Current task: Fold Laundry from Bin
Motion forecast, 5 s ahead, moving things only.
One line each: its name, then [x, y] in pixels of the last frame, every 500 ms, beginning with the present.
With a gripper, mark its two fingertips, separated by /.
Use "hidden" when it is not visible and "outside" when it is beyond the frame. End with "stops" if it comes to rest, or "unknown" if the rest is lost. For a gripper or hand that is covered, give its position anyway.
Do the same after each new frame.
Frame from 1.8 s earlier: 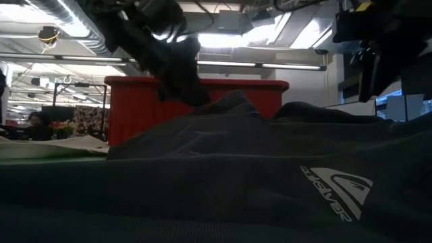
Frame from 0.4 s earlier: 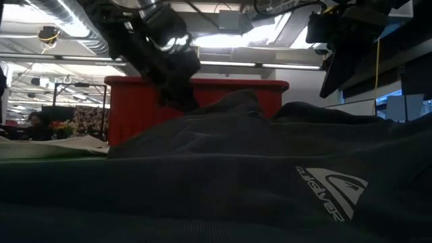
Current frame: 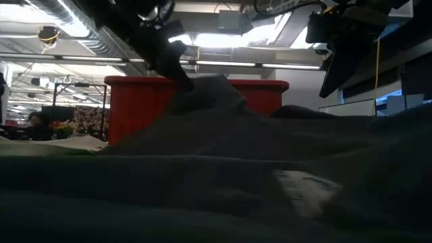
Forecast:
left gripper: [192, 88]/[189, 89] [163, 78]/[159, 78] [147, 94]/[144, 93] [151, 92]/[147, 92] [151, 92]/[147, 92] [151, 92]/[147, 92] [151, 92]/[147, 92] [149, 90]/[145, 90] [145, 87]/[141, 87] [157, 61]/[150, 58] [138, 54]/[132, 54]
right gripper: [320, 97]/[323, 97] [314, 91]/[321, 99] [339, 106]/[343, 109] [333, 127]/[340, 128] [333, 145]/[344, 146] [334, 146]/[340, 147] [335, 146]/[340, 147] [338, 141]/[342, 142] [338, 125]/[342, 124] [337, 99]/[344, 98] outside

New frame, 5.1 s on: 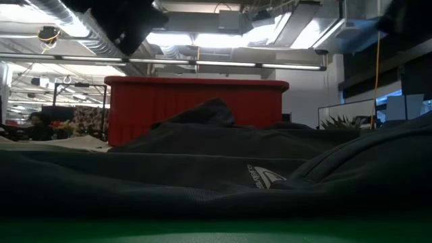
dark Quiksilver T-shirt: [244, 167] [244, 167] [248, 172] [254, 176] stops
left gripper: [132, 54]/[127, 55] [90, 101]/[84, 103] [15, 172]/[14, 174] outside outside outside [160, 115]/[155, 122] [138, 135]/[132, 140] [154, 142]/[147, 144] [167, 141]/[161, 143] [175, 134]/[170, 135]

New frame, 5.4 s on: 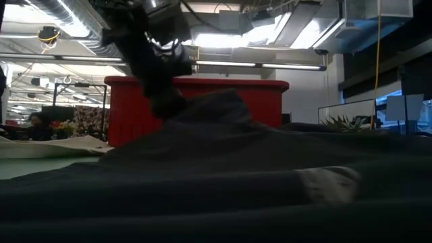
left gripper: [181, 128]/[176, 129] [178, 121]/[173, 122] [164, 134]/[158, 134] [125, 137]/[121, 140] [132, 107]/[128, 111] [132, 64]/[126, 67] [99, 48]/[93, 50] [67, 32]/[59, 32] outside outside outside

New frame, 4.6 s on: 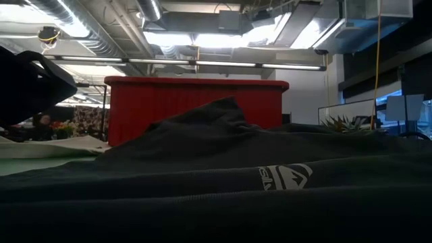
dark Quiksilver T-shirt: [247, 178] [247, 178] [248, 178] [240, 139] [233, 101] [247, 84] [277, 82] [306, 88] [314, 113] [315, 123] [315, 124]
folded beige garment: hidden hidden hidden hidden [317, 167] [324, 168] [320, 166] [281, 161] stops
left gripper: outside outside outside outside outside outside [155, 3]/[151, 5] [195, 34]/[190, 36] [219, 72]/[215, 72] [227, 99]/[223, 99] [233, 90]/[228, 91]
right gripper: outside outside outside outside outside outside outside [407, 7]/[414, 8] [409, 80]/[416, 82] [414, 116]/[423, 118] [413, 116]/[426, 118]

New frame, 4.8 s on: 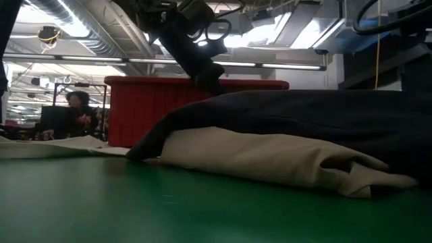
dark Quiksilver T-shirt: [315, 124] [315, 124] [315, 124] [312, 125] [307, 128] [305, 130] [305, 130] [305, 130] [297, 133] [283, 138] [254, 131]
left gripper: [227, 99]/[223, 99] [240, 77]/[236, 79] [237, 69]/[234, 72] [232, 64]/[229, 68] [232, 56]/[228, 60] [247, 49]/[242, 55] [216, 66]/[211, 71] [182, 79]/[176, 83] [182, 100]/[175, 102] [190, 136]/[181, 134] [196, 112]/[188, 110]
right gripper: [414, 116]/[425, 118] [411, 115]/[426, 118] [385, 97]/[401, 104] [373, 89]/[388, 99] [380, 96]/[394, 105] outside outside outside outside [391, 143]/[407, 155] [369, 125]/[384, 134]

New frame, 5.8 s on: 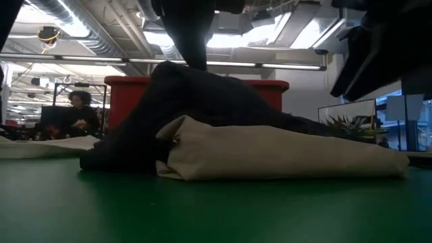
dark Quiksilver T-shirt: [206, 122] [196, 130] [198, 134] [208, 147] [233, 155] [246, 154] [246, 154] [246, 154] [246, 154] [246, 153] [229, 150]
left gripper: [205, 73]/[200, 73] [176, 75]/[168, 77] [149, 108]/[140, 109] [139, 160]/[128, 161] [163, 135]/[153, 136] [168, 85]/[160, 88] [166, 66]/[159, 68] [172, 64]/[165, 66] [176, 63]/[169, 65] [175, 62]/[167, 64] [165, 61]/[158, 63]
right gripper: [332, 95]/[347, 100] [333, 98]/[352, 101] [330, 123]/[350, 131] [330, 149]/[345, 168] [333, 133]/[348, 145] [368, 104]/[380, 105] [397, 93]/[414, 102] [365, 99]/[414, 124] [302, 105]/[398, 145] [297, 124]/[398, 140] [260, 138]/[297, 159]

